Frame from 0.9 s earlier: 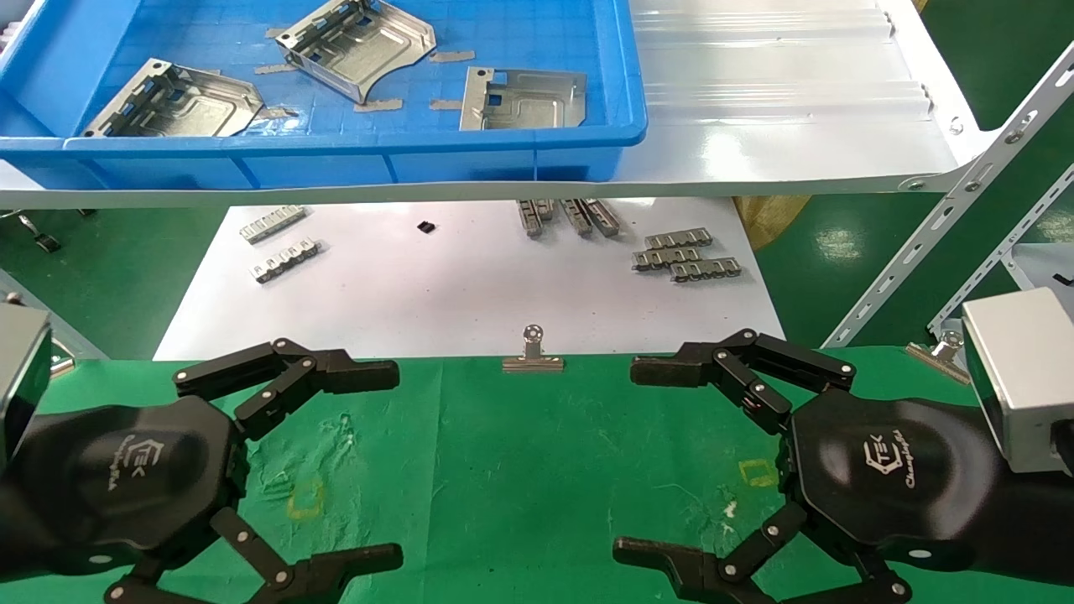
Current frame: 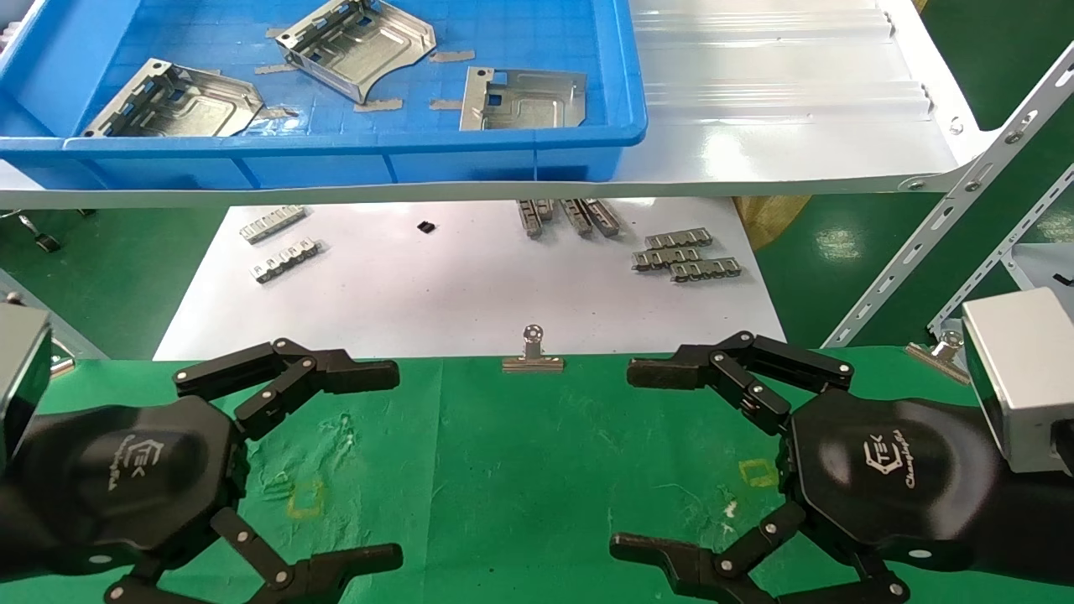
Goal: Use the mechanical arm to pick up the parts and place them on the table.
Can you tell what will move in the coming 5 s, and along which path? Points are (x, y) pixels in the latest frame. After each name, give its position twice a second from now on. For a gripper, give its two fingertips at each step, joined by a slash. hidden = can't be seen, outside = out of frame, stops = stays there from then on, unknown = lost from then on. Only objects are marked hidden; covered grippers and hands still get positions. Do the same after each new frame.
stamped metal bracket: (356, 42) (356, 42) (356, 42) (356, 42) (356, 42) (357, 42) (352, 37) (354, 37) (433, 40) (360, 237) (287, 435)
robot's left gripper: (395, 537)/(393, 389) (395, 537)/(393, 389) (395, 507)/(391, 362) (391, 145)/(348, 58) (401, 18)/outside (377, 33)/outside (355, 24)/outside outside outside (378, 158)/(375, 144) (319, 372)/(320, 359)
robot's right gripper: (680, 524)/(680, 388) (668, 505)/(670, 399) (655, 472)/(657, 424) (653, 452)/(653, 441) (653, 450)/(653, 443) (653, 450)/(653, 443) (654, 465)/(655, 429) (664, 498)/(666, 404) (678, 521)/(679, 390) stops

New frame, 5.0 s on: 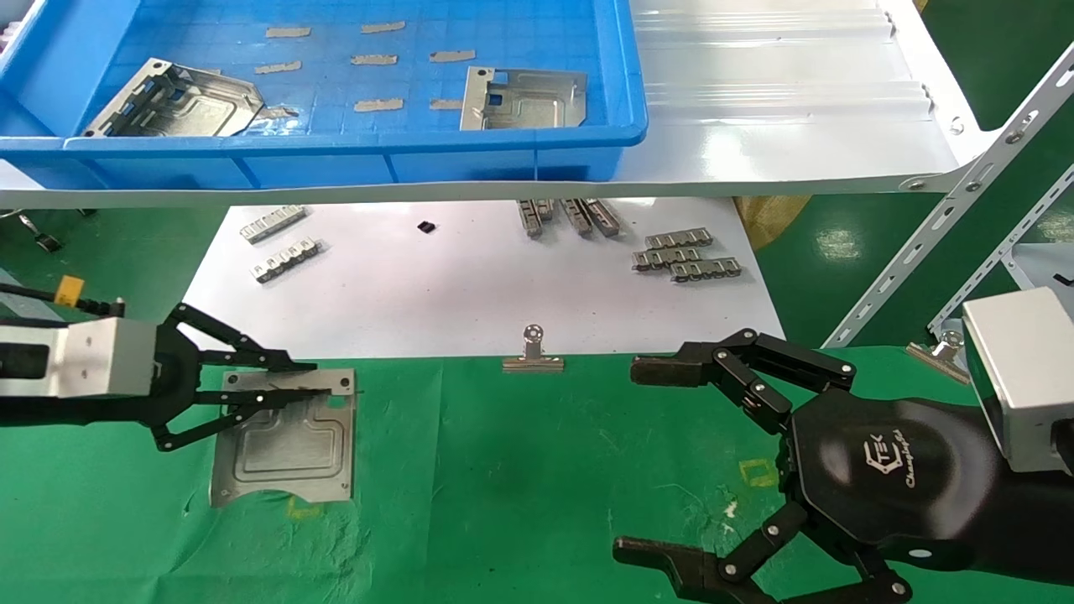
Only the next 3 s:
stamped metal bracket: (287, 435) (287, 488) (297, 492) stops
robot's left gripper: (319, 372)/(320, 359) (311, 439)/(312, 427) (317, 435)/(319, 415) (321, 424)/(317, 376) (334, 434)/(327, 359) (362, 436)/(350, 347) (381, 449)/(370, 347)

